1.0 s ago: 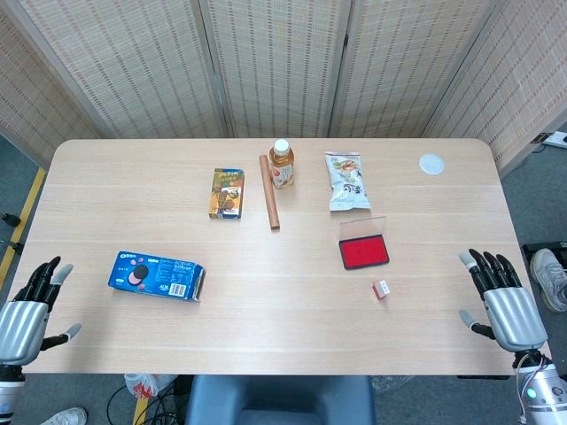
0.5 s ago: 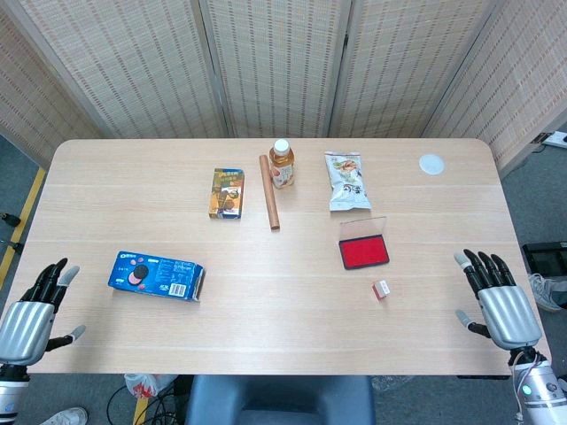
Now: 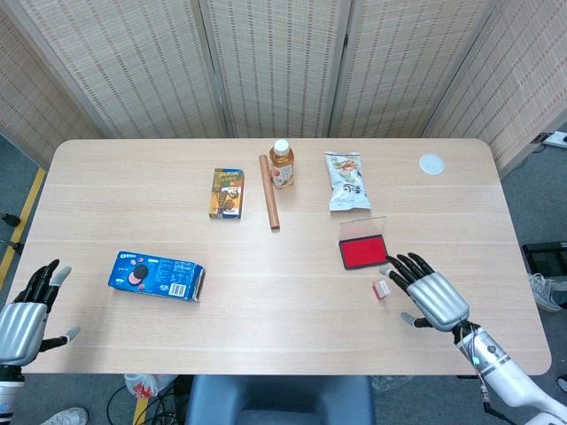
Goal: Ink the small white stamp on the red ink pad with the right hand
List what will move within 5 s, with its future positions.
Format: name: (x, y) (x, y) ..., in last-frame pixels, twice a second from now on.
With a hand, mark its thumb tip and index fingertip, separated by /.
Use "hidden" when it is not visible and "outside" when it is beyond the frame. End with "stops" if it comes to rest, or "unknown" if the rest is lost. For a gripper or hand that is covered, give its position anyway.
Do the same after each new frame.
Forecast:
small white stamp: (381, 290) (381, 290) (381, 290) (381, 290) (381, 290) (382, 289) (377, 271) (377, 256) (369, 252) stops
right robot hand: (402, 314)/(381, 270) (396, 303)/(372, 265) (394, 302)/(375, 268) (391, 302)/(374, 270) (389, 300)/(374, 271) (388, 297)/(377, 274) (382, 279)/(372, 259) (379, 264)/(370, 242) (373, 261)/(364, 242) stops

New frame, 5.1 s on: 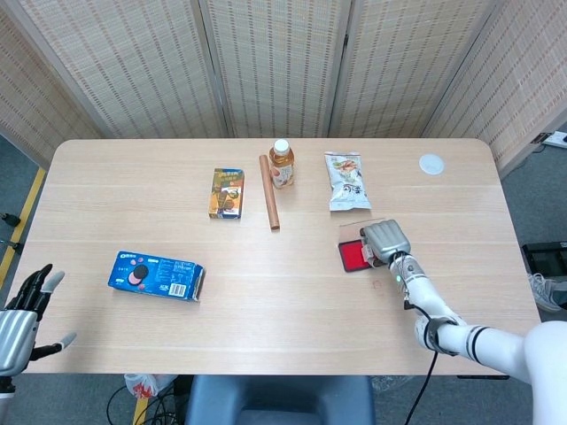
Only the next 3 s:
small white stamp: (369, 253) (368, 265) (370, 282) stops
right robot hand: (372, 262)/(363, 243) (371, 273)/(361, 252) (374, 289)/(363, 270) (375, 294)/(364, 274) (377, 296)/(360, 263) (387, 304)/(358, 253) (442, 307)/(424, 251)

